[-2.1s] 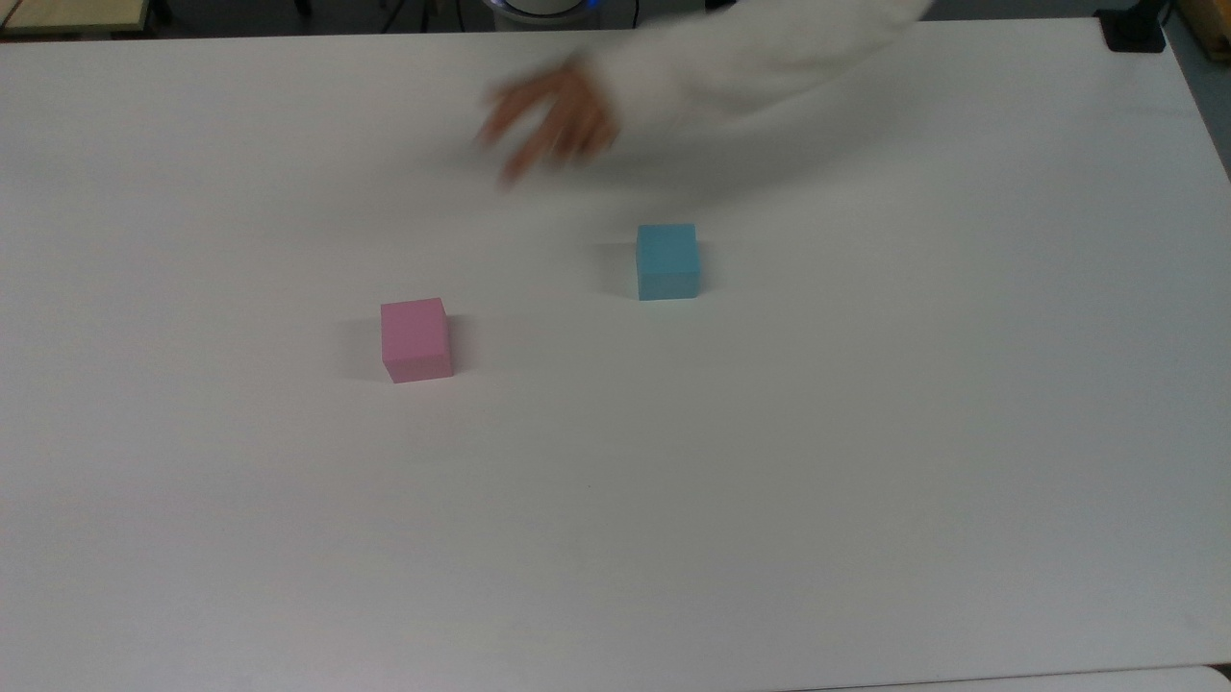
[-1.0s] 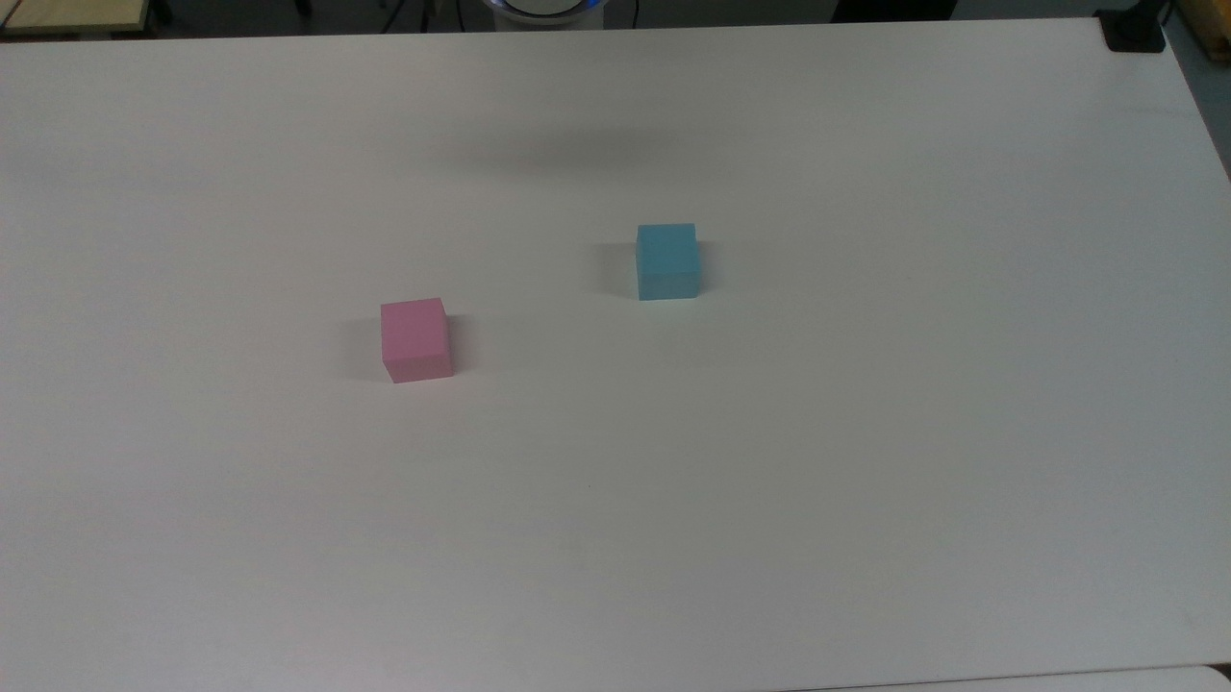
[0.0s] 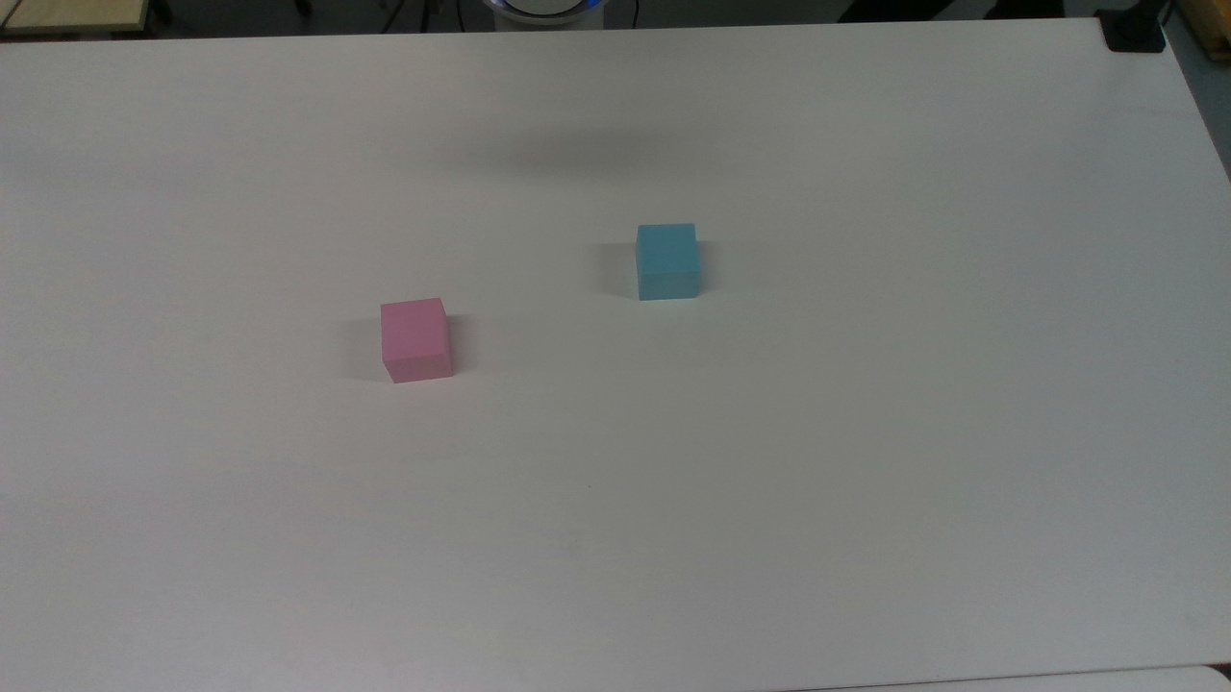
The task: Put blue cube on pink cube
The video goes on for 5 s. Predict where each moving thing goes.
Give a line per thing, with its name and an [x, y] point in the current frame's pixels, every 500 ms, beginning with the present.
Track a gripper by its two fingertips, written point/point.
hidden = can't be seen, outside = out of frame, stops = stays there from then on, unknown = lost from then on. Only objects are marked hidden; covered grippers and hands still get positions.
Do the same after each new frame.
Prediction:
gripper: outside/[433, 7] outside/[435, 13] outside/[438, 6] outside/[436, 1] [338, 5]/[449, 8] [437, 54]/[540, 39] [549, 161]/[640, 136] [625, 226]/[712, 206] [631, 248]/[713, 233] [629, 252]/[709, 240] [642, 269]/[695, 263]

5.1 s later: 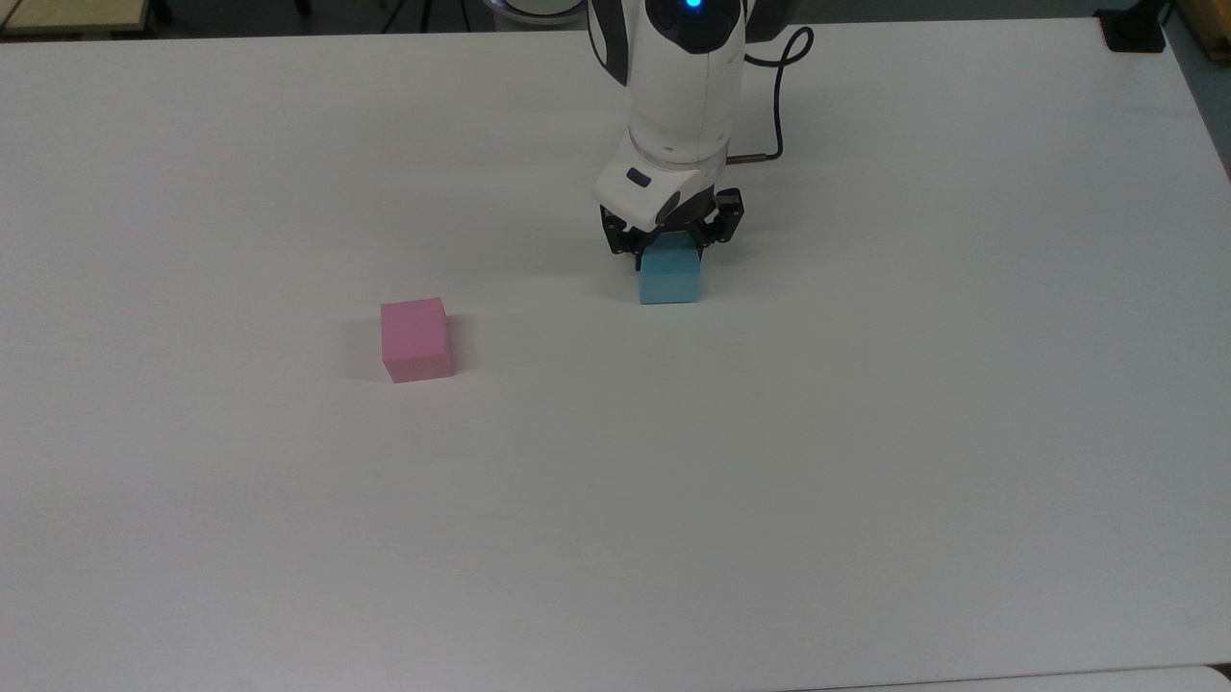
blue cube: [669, 267] [657, 251] [600, 211] [516, 163] [477, 187] [454, 241] [423, 279] [404, 294] [400, 305] stops
gripper: [644, 270]/[695, 264] [638, 264]/[692, 260] [567, 189]/[627, 186] [476, 151]/[543, 147] [442, 181]/[507, 178] [435, 242]/[498, 239] [389, 283]/[450, 283] [377, 301]/[437, 301] [375, 305]/[435, 305] [353, 302]/[445, 303] [346, 298]/[440, 300]

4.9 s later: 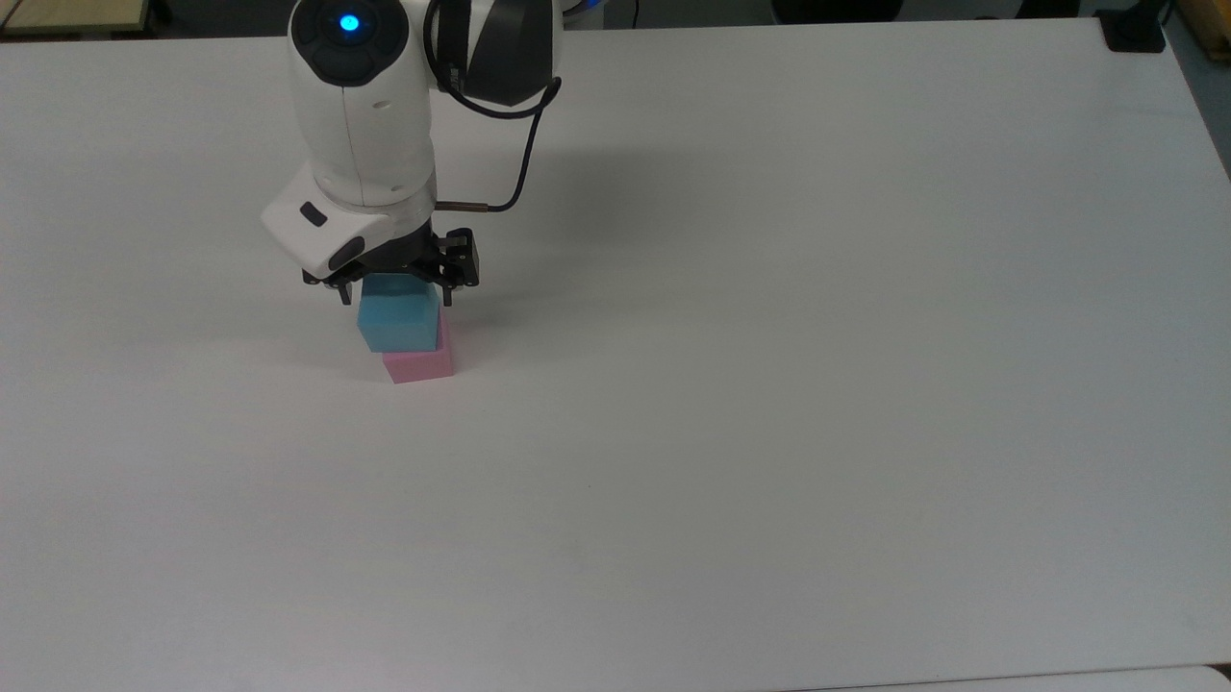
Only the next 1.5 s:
gripper: [352, 302]/[443, 303] [320, 197]/[421, 213] [326, 8]/[434, 32] outside/[454, 0]

